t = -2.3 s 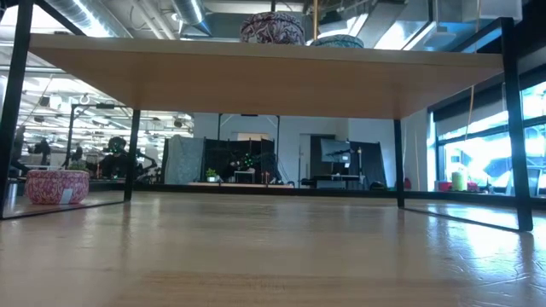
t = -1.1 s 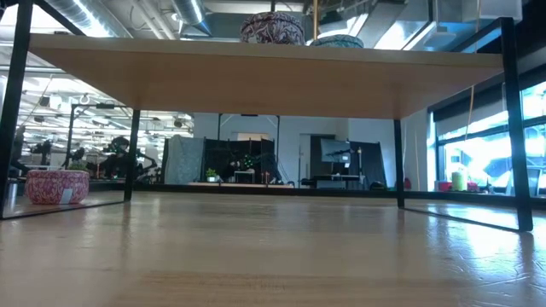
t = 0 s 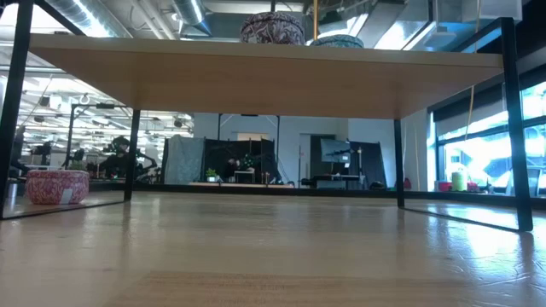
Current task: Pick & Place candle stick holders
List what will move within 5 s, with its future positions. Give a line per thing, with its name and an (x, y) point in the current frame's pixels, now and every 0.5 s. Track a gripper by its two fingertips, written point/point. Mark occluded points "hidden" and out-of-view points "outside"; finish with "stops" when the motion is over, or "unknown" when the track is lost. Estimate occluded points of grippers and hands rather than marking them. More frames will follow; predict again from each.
gold candlestick holder: hidden hidden hidden (537, 154) (520, 111) (503, 67) (486, 24) hidden hidden hidden hidden

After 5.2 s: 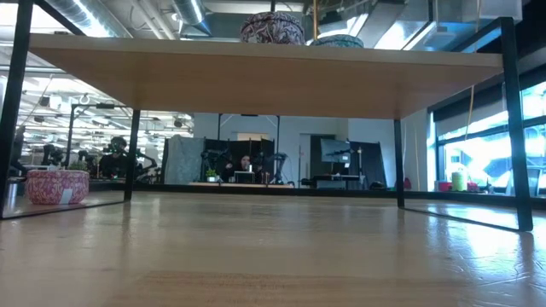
gold candlestick holder: hidden hidden hidden hidden hidden hidden hidden hidden (211, 1) (217, 7) (223, 14)

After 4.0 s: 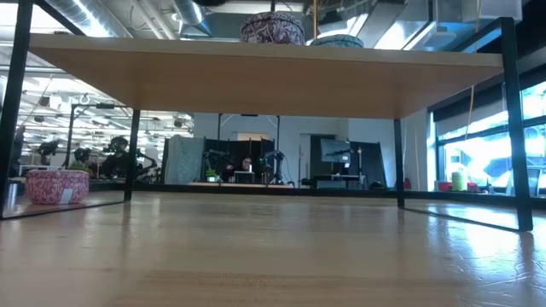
gold candlestick holder: (211, 1) (217, 7) (223, 14) (231, 20) (234, 26) (231, 26) stops
robot's left gripper: outside outside outside outside (240, 15)/(240, 14) (242, 7)/(242, 7) (237, 26)/(237, 26) stops

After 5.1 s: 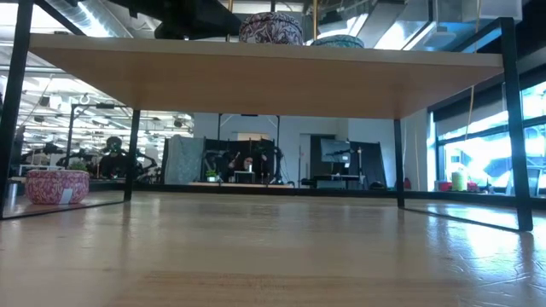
robot's left gripper: (240, 27)/(241, 26) (239, 28)/(241, 25) (238, 28)/(241, 21) (231, 13)/outside outside outside outside outside outside outside outside

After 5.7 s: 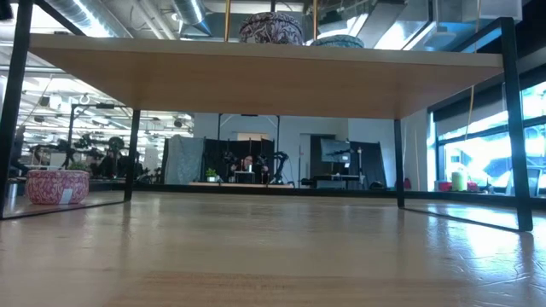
robot's left gripper: (2, 15)/outside outside (27, 79)/(33, 80) (63, 83)/(75, 84) (72, 86)/(85, 85) (85, 72)/(87, 72) (84, 71)/(84, 71) (49, 101)/(49, 100) (65, 106)/(65, 105) (69, 122)/(61, 121) (73, 123)/(58, 121)

